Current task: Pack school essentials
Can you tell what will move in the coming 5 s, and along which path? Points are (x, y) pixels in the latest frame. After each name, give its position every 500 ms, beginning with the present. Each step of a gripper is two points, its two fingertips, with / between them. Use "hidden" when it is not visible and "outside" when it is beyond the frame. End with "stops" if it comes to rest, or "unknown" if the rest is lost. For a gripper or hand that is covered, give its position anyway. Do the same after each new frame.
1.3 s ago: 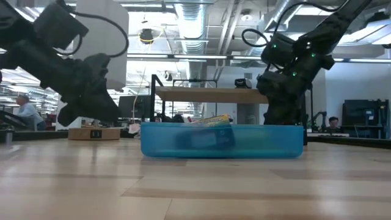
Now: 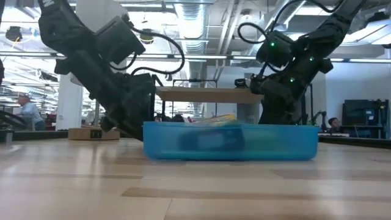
translucent blue pencil case: (229, 141) (219, 119) (224, 112) (227, 113) (229, 117) (230, 132) (233, 137) stops
yellow and green crayon box: (218, 127) (213, 126) (216, 128) (216, 128) (216, 128) (212, 131) (212, 133) (216, 131) stops
dark item with white label: (211, 141) (204, 141) (206, 141) (206, 141) (206, 141) (201, 142) (200, 143) (205, 142) stops
robot's left gripper: (154, 142)/(158, 141) (159, 116)/(163, 114) (167, 87)/(170, 83) (173, 57)/(174, 49) (163, 70)/(164, 61) (185, 105)/(187, 97) (180, 96)/(182, 89) outside outside outside outside
robot's right gripper: (254, 134)/(255, 135) (255, 116)/(256, 118) (249, 87)/(249, 90) (258, 66)/(257, 71) (273, 79)/(271, 85) (293, 105)/(290, 111) (289, 102)/(285, 108) (252, 21)/(250, 28) (267, 8)/(267, 8) (295, 13)/(295, 13) (331, 6)/(331, 6)

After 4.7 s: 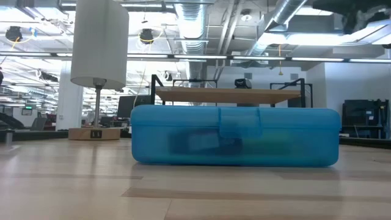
robot's left gripper: outside outside (105, 2)/(105, 2) (107, 13)/(107, 13) (108, 28)/(108, 28) (108, 30)/(108, 30) (108, 30)/(108, 30) (111, 43)/(111, 43) (108, 74)/(108, 74) stops
robot's right gripper: (311, 5)/(311, 5) (330, 13)/(330, 13) (318, 41)/(318, 41) (314, 50)/(315, 52) (317, 69)/(318, 70) (299, 63)/(299, 64) (299, 67)/(298, 68) stops

